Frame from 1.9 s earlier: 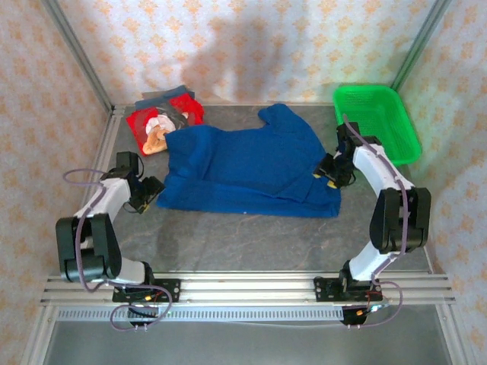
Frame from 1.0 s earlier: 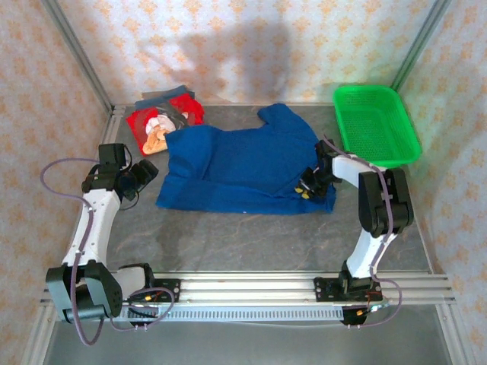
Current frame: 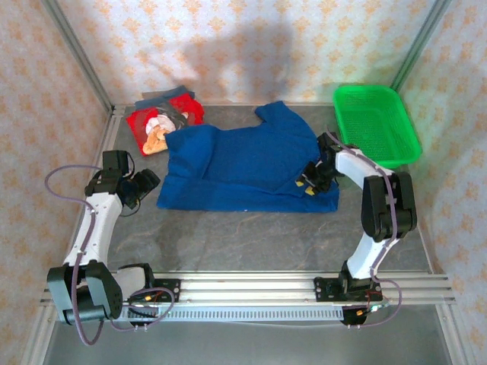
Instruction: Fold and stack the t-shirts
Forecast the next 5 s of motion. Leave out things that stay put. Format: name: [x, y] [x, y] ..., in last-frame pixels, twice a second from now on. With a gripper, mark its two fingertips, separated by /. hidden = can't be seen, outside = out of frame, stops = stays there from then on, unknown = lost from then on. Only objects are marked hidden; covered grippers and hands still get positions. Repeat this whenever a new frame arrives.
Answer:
blue t-shirt: [249, 165] [249, 165] [249, 165] [249, 164] [249, 164] [249, 163] [249, 163] [250, 163] [252, 171] [251, 185] [250, 194]
robot's left gripper: [140, 195]/[154, 182] [140, 197]/[155, 183] [141, 199]/[155, 186] [141, 202]/[156, 189] [143, 210]/[158, 196] [147, 218]/[162, 205] [159, 214]/[174, 203] [168, 203]/[180, 193] [161, 210]/[173, 201] [158, 232]/[171, 221] [156, 244]/[171, 229]
robot's right gripper: [300, 185]/[306, 191] [299, 188]/[304, 193] [299, 188]/[299, 188] [296, 163]/[296, 163] [286, 161]/[286, 161] [275, 160]/[278, 162] [293, 156]/[306, 165] [312, 192]/[323, 202] [327, 204]/[340, 212] [331, 216]/[344, 224] [344, 226]/[357, 235]

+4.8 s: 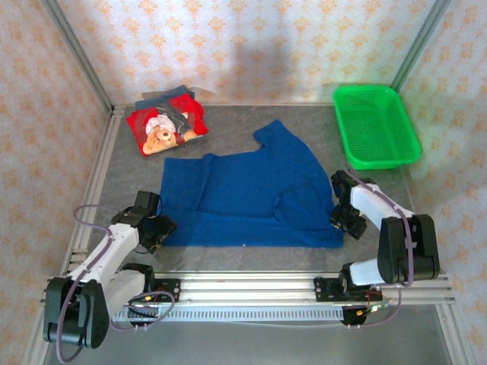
robot's left gripper: [158, 243]/[171, 230] [150, 207]/[171, 189] [156, 163]/[174, 153] [162, 161]/[177, 156] [161, 164]/[175, 160] [164, 163]/[168, 162] [173, 162]/[173, 162] [172, 157]/[172, 157] [179, 160]/[179, 160] [177, 164]/[177, 164] [174, 159]/[174, 159]
robot's right gripper: [340, 227]/[353, 236] [331, 193]/[349, 207] [291, 156]/[311, 168] [286, 150]/[305, 162] [286, 149]/[305, 161] [287, 145]/[307, 157] [280, 117]/[298, 127] [283, 112]/[296, 121] [280, 124]/[292, 133] [279, 120]/[292, 130] [283, 144]/[296, 154]

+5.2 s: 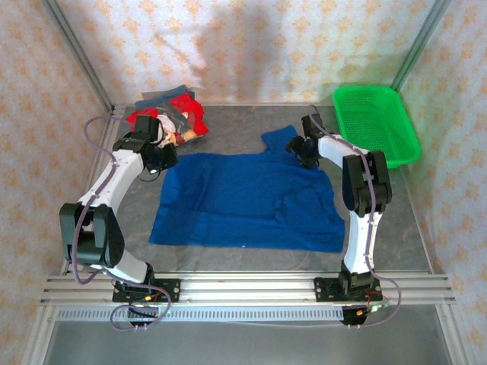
blue t-shirt: [250, 196] [250, 198] [250, 198] [250, 198] [250, 198] [250, 197] [250, 193] [251, 188] [251, 184] [252, 186] [251, 190]
robot's left gripper: [173, 161]/[173, 161] [175, 169]/[175, 169] [182, 166]/[182, 166] [183, 165]/[183, 165] [184, 159]/[184, 159] [186, 160]/[186, 160] [183, 156]/[183, 156] [175, 135]/[175, 135] [169, 138]/[169, 138] [166, 140]/[166, 140] [163, 145]/[163, 145]
robot's right gripper: [289, 151]/[301, 162] [296, 137]/[310, 149] [297, 125]/[309, 131] [294, 121]/[305, 126] [287, 126]/[297, 130] [292, 129]/[296, 130] [295, 127]/[295, 127] [300, 102]/[300, 102] [304, 103]/[304, 103] [315, 112]/[315, 112] [326, 133]/[326, 133]

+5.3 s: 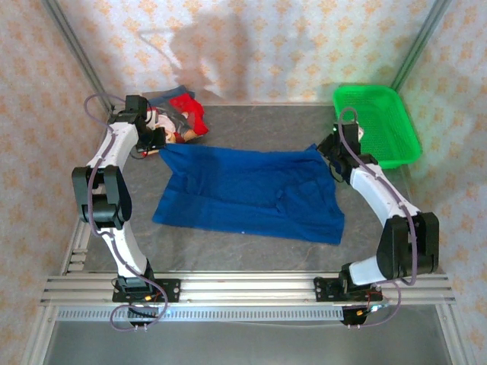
blue t-shirt: [250, 192] [250, 196] [250, 201] stops
robot's left gripper: [160, 145]/[160, 145] [159, 151]/[159, 151] [161, 164]/[161, 164] [159, 174]/[160, 174] [148, 170]/[163, 169] [195, 149]/[209, 146] [202, 176]/[212, 173] [197, 180]/[206, 176] [194, 158]/[207, 153] [188, 151]/[203, 145] [176, 158]/[192, 153]
robot's right gripper: [329, 145]/[329, 145] [332, 163]/[332, 163] [334, 179]/[334, 180] [329, 196]/[329, 197] [326, 208]/[326, 209] [324, 207]/[333, 216] [305, 174]/[314, 182] [288, 175]/[296, 178] [291, 181]/[300, 183] [290, 182]/[297, 183] [291, 181]/[294, 182]

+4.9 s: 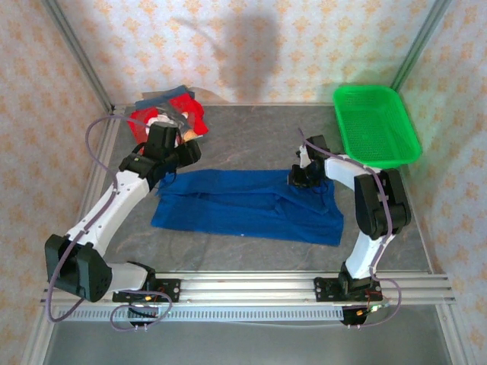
robot's left gripper: [179, 155]/[195, 149] [165, 167]/[183, 161] [172, 165]/[192, 162] [178, 174]/[201, 174] [173, 183]/[197, 185] [172, 190]/[195, 191] [169, 193]/[193, 193] stops

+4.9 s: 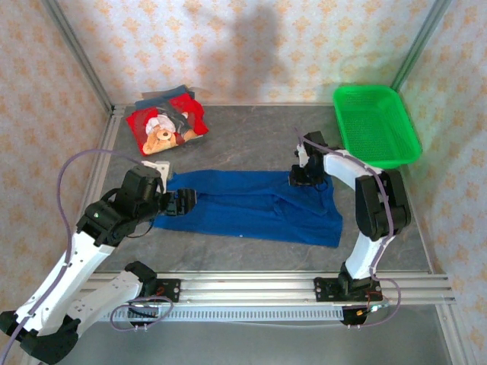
robot's left gripper: [167, 193]/[191, 194] [166, 194]/[191, 196] [166, 198]/[190, 199] [167, 201]/[191, 202] [170, 200]/[194, 201] [172, 202]/[195, 203] [175, 205]/[198, 205] [182, 201]/[204, 202] [181, 201]/[203, 202] [179, 203]/[201, 204] [178, 206]/[201, 207]
robot's right gripper: [293, 183]/[299, 183] [295, 187]/[298, 187] [294, 184]/[295, 184] [295, 187]/[295, 187] [285, 201]/[285, 202] [270, 218]/[270, 218] [284, 204]/[295, 208] [280, 207]/[291, 214] [276, 206]/[283, 212] [275, 211]/[276, 211] [270, 214]/[271, 214]

